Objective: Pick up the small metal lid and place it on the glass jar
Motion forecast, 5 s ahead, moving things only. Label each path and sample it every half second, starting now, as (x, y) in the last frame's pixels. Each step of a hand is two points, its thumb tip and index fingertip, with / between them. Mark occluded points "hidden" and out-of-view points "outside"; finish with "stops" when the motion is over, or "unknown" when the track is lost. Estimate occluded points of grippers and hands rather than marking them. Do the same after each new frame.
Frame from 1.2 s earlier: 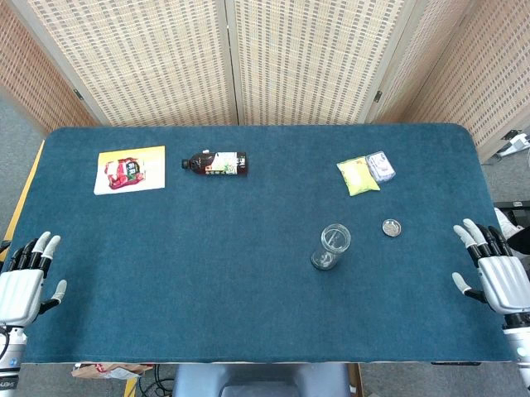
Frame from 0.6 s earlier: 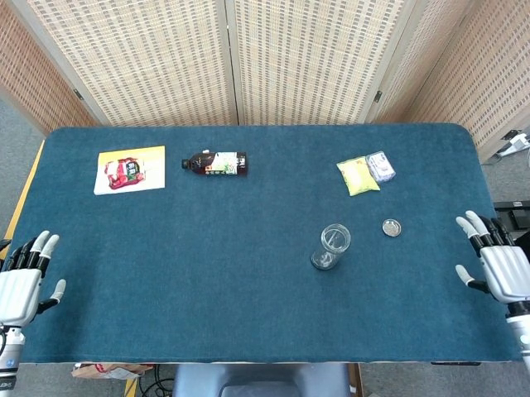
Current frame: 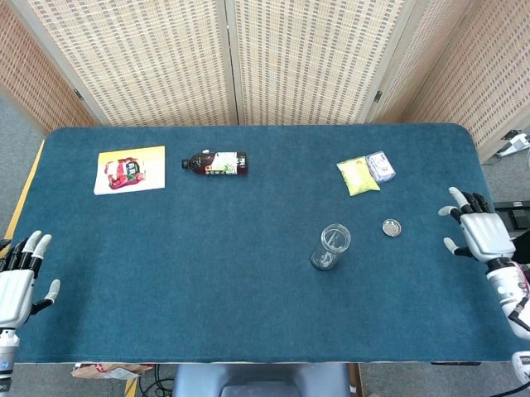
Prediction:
left robot hand: (57, 281)/(50, 236) (54, 281)/(45, 236) (50, 281)/(41, 236) (47, 281)/(37, 236) (46, 282)/(35, 236) stops
right robot hand: (446, 240)/(440, 213) (429, 236)/(423, 212) (419, 235)/(413, 213) (409, 236)/(403, 215) (398, 234)/(393, 214) (397, 228)/(392, 208) (394, 224)/(388, 205) (392, 228)/(388, 211) (393, 228)/(391, 215) (392, 226)/(391, 217) (389, 225)/(389, 218)

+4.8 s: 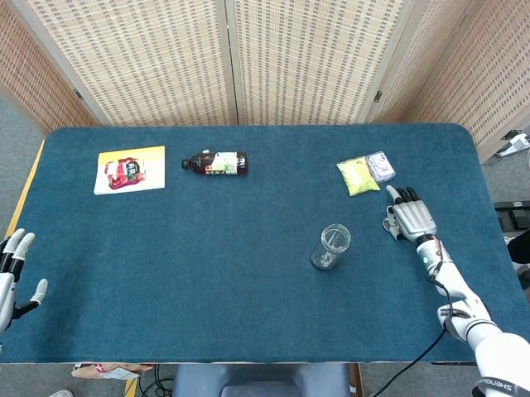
small round metal lid: (392, 223) (389, 224) (381, 215) (372, 204) (365, 203) (359, 211) (347, 225) (340, 230) (338, 234) (335, 238) (335, 239)
left robot hand: (45, 280)/(33, 234) (46, 280)/(33, 234) (45, 281)/(33, 235) (44, 279)/(32, 234) (43, 278)/(31, 232) (42, 277)/(29, 232) (41, 278)/(27, 232) (39, 278)/(25, 232) stops
right robot hand: (389, 226)/(389, 218) (388, 224)/(388, 218) (377, 216)/(380, 211) (369, 204)/(372, 199) (362, 202)/(365, 197) (356, 211)/(359, 207) (344, 227)/(347, 220) (339, 232)/(339, 225) (340, 234)/(335, 225) (343, 235)/(333, 222) (352, 229)/(340, 210)

